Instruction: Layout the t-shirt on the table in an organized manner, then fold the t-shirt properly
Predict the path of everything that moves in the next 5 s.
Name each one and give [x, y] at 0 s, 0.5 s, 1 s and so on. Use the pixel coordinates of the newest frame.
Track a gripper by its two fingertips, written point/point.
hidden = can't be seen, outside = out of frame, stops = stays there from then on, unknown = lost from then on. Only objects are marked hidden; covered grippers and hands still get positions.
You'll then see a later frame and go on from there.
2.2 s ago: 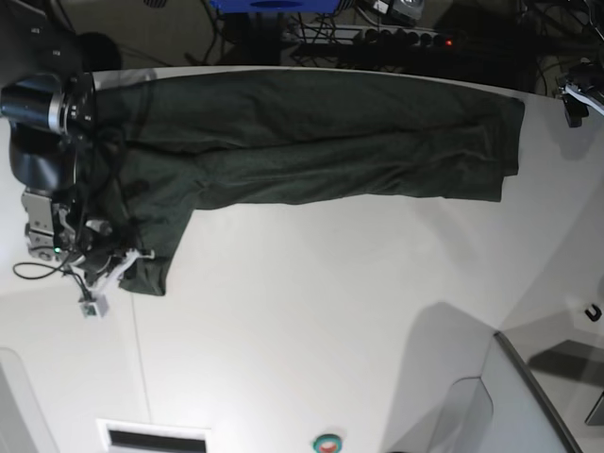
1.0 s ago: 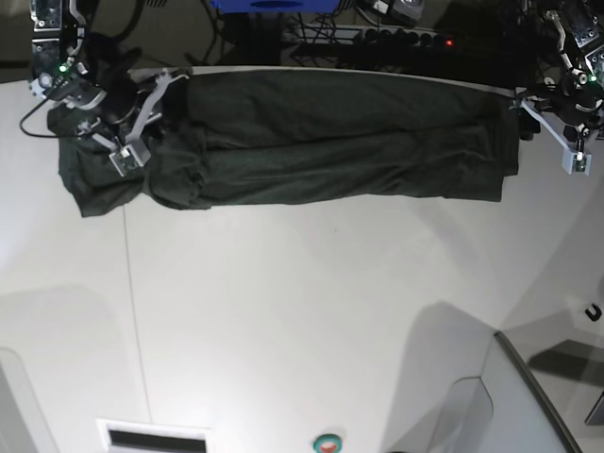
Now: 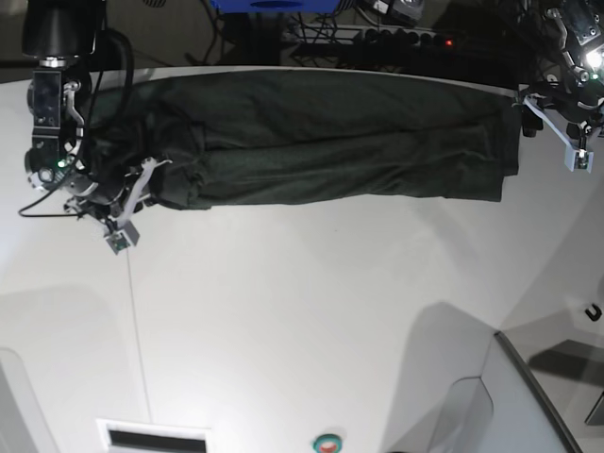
robot's left gripper: [566, 135]/[529, 132] [567, 134]/[530, 132] [586, 127]/[550, 128] [587, 120]/[551, 121] [586, 117]/[551, 119] [586, 120]/[550, 121] [564, 140]/[532, 143] [556, 141]/[531, 152] [534, 146]/[507, 153] [508, 153]/[480, 157] [494, 161]/[491, 161]
robot's right gripper: [165, 205]/[151, 211] [156, 214]/[156, 214] [162, 225]/[161, 225] [225, 191]/[224, 192] [320, 154]/[319, 155] [296, 157]/[286, 171] [187, 174]/[174, 182] [187, 170]/[175, 177] [189, 170]/[176, 177] [189, 170]/[176, 177] [187, 157]/[175, 164]

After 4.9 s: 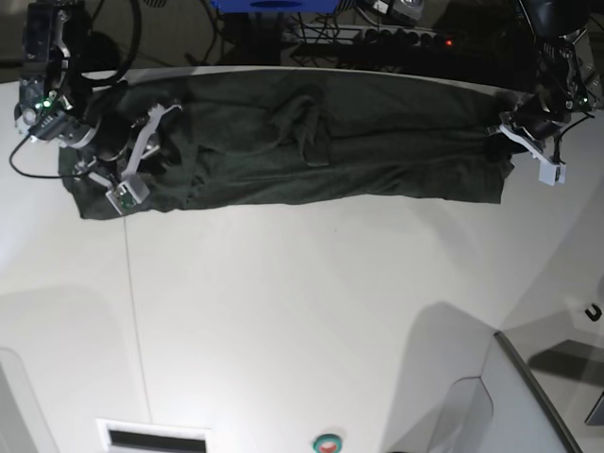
dark green t-shirt: [280, 140] [276, 150] [249, 146] [232, 145] [225, 144] stops
robot's left gripper: [493, 155]/[490, 156] [481, 187]/[477, 186] [381, 183]/[377, 181] [291, 159]/[287, 157] [272, 154]/[269, 152] [262, 152]/[258, 150] [233, 133]/[213, 101] [419, 188]/[393, 177] [561, 121]/[561, 121] [552, 113]/[552, 113] [551, 110]/[551, 110]
robot's right gripper: [187, 165]/[175, 172] [148, 168]/[135, 173] [144, 169]/[131, 174] [134, 171]/[121, 176] [122, 172]/[109, 176] [122, 172]/[109, 176] [124, 172]/[112, 176] [157, 173]/[144, 179] [261, 179]/[228, 203] [252, 175]/[230, 189] [242, 193]/[240, 194]

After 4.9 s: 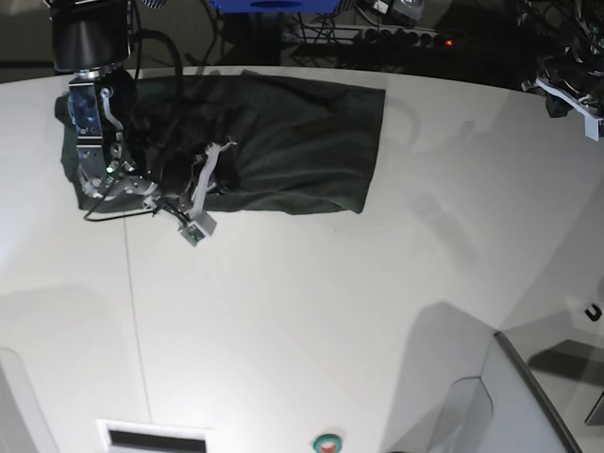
robot's left gripper: [552, 112]/[552, 112] [546, 101]/[546, 101] [552, 111]/[552, 111] [555, 112]/[555, 112] [556, 112]/[556, 112] [555, 111]/[555, 111] [554, 110]/[554, 110] [501, 130]/[501, 130] [423, 157]/[423, 157] [403, 159]/[403, 159] [403, 159]/[403, 159]
robot's right gripper: [241, 187]/[240, 188] [247, 186]/[232, 196] [235, 124]/[210, 139] [266, 98]/[242, 115] [248, 106]/[247, 107] [233, 114]/[231, 115] [129, 164]/[99, 172] [56, 169]/[28, 150] [95, 172]/[65, 159] [93, 163]/[64, 152] [114, 151]/[89, 144]

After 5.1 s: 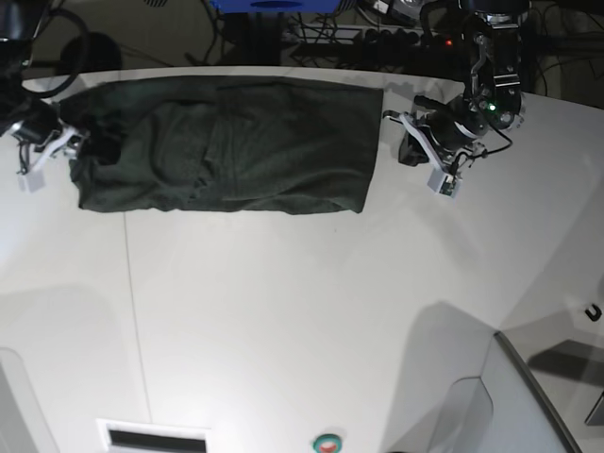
dark green t-shirt: [225, 143] [230, 143] [222, 142] [219, 138] [244, 141] [262, 143] [271, 145] [279, 148] [287, 150] stops
robot's left gripper: [403, 159]/[403, 159] [381, 158]/[381, 158] [331, 148]/[331, 148] [328, 157]/[328, 156] [327, 156]/[327, 156] [327, 160]/[327, 160] [328, 156]/[328, 156] [374, 147]/[374, 147] [480, 108]/[480, 108] [523, 99]/[523, 99] [524, 100]/[524, 100]
robot's right gripper: [124, 151]/[100, 145] [135, 145]/[120, 142] [134, 140]/[131, 139] [129, 149]/[125, 150] [181, 157]/[177, 158] [227, 168]/[223, 169] [263, 168]/[258, 169] [274, 173]/[269, 174] [287, 174]/[281, 176] [333, 161]/[307, 176] [377, 151]/[349, 170]

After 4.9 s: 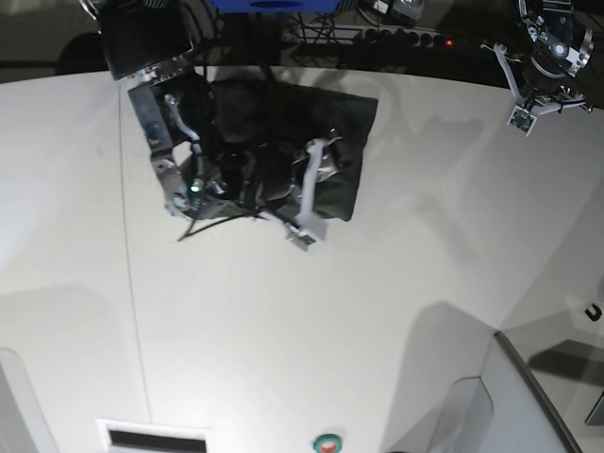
robot's left gripper: [524, 100]/[524, 100] [524, 100]/[524, 100] [573, 77]/[573, 77] [567, 82]/[567, 82] [567, 83]/[567, 83] [568, 83]/[568, 83] [562, 84]/[562, 84] [525, 90]/[525, 90] [443, 116]/[443, 116] [345, 141]/[345, 141] [353, 142]/[353, 142]
robot's right gripper: [355, 159]/[328, 175] [406, 158]/[379, 181] [287, 170]/[254, 185] [297, 156]/[267, 171] [337, 116]/[330, 121] [342, 148]/[322, 162] [342, 193]/[341, 194] [343, 215]/[342, 215] [247, 125]/[245, 126] [243, 116]/[241, 117] [225, 113]/[224, 114]

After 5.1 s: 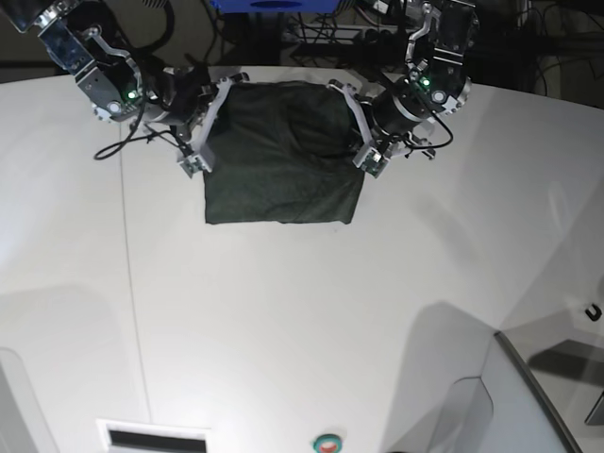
dark green t-shirt: [285, 153] [286, 152] [287, 152] [287, 152] [286, 152] [283, 151] [302, 148] [279, 157] [278, 173] [268, 166] [268, 166]
robot's left gripper: [352, 144]/[352, 144] [408, 164]/[408, 164] [434, 136]/[411, 130] [409, 122]/[373, 111] [366, 130]/[332, 119] [328, 122]/[325, 121] [363, 143]/[360, 141] [336, 180]/[335, 175] [316, 214]/[316, 209] [290, 211]/[291, 206] [289, 223]/[291, 206]
robot's right gripper: [230, 116]/[229, 117] [245, 135]/[244, 135] [244, 135]/[243, 135] [236, 125]/[235, 126] [236, 125]/[235, 126] [236, 125]/[235, 126] [224, 150]/[222, 151] [136, 172]/[135, 172] [134, 162]/[133, 162] stops

